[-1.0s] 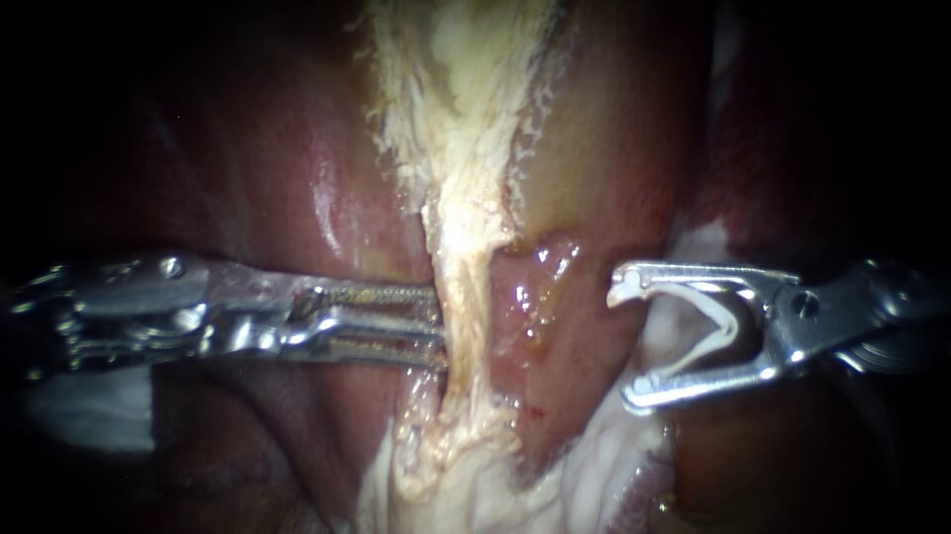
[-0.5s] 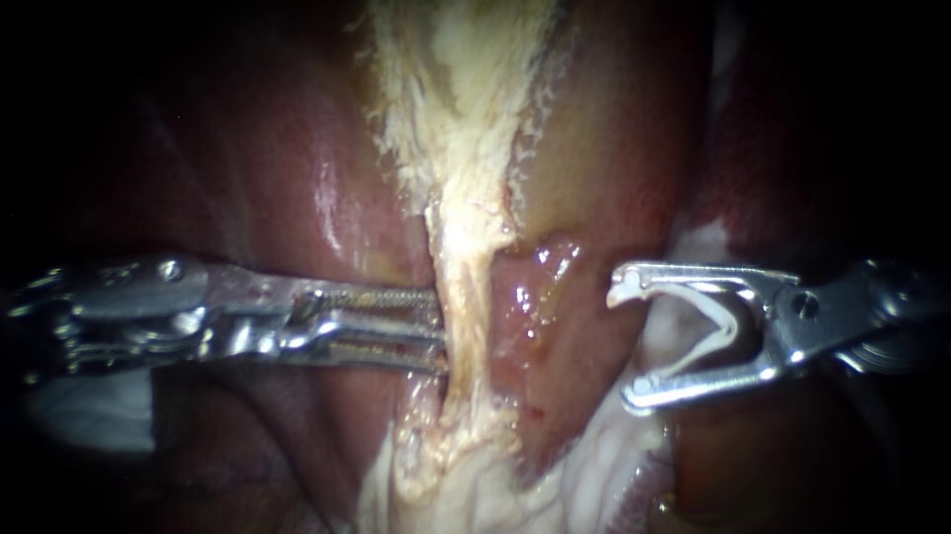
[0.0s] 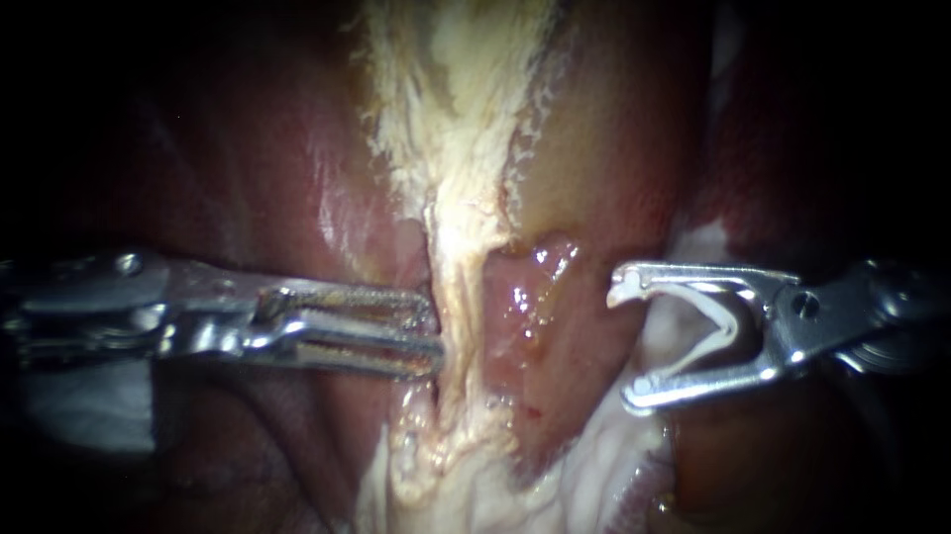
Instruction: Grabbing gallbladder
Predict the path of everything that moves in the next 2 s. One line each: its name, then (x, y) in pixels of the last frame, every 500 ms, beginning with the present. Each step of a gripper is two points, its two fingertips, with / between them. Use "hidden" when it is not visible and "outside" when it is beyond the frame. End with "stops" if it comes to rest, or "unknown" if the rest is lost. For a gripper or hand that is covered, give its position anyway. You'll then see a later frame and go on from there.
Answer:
left gripper: (429, 310)/(444, 359) (388, 287)/(406, 341) (395, 248)/(418, 305) (423, 209)/(451, 273) (436, 176)/(468, 243)

